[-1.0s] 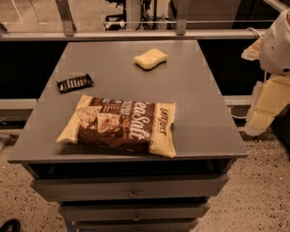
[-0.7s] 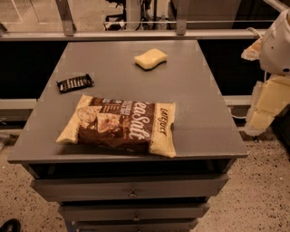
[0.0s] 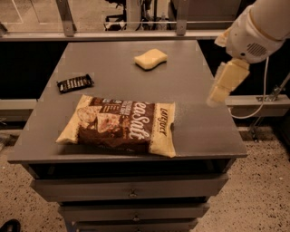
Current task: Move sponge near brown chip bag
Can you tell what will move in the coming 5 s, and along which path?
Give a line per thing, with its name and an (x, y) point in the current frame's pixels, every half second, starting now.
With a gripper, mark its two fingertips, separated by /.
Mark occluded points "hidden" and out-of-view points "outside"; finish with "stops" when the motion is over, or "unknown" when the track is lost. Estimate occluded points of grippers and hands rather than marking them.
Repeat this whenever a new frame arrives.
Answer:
yellow sponge: (151, 59) (151, 59) (151, 59) (151, 59) (151, 59) (151, 59) (151, 59) (151, 59) (151, 57) (149, 56) (145, 53)
robot gripper: (211, 103)/(217, 42) (189, 91)/(200, 37) (171, 87)/(186, 38) (169, 87)/(186, 39) (158, 83)/(179, 42) (148, 76)/(173, 44) (143, 68)/(171, 43) (146, 67)/(170, 46) (150, 64)/(165, 50) (152, 61)/(162, 51) (156, 54)/(159, 48)

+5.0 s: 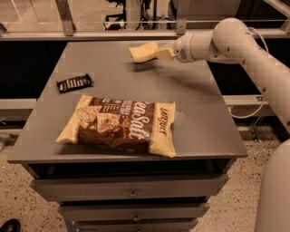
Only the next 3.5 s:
yellow sponge: (145, 53) (145, 45) (146, 46) (148, 52) (150, 58) (150, 71) (147, 81) (145, 87)
robot gripper: (156, 54)/(159, 48) (157, 46)/(159, 40) (159, 47)/(161, 40) (162, 51)/(163, 45) (164, 56)/(166, 50) (163, 68)/(164, 62) (160, 81)/(164, 64) (158, 91)/(164, 64)

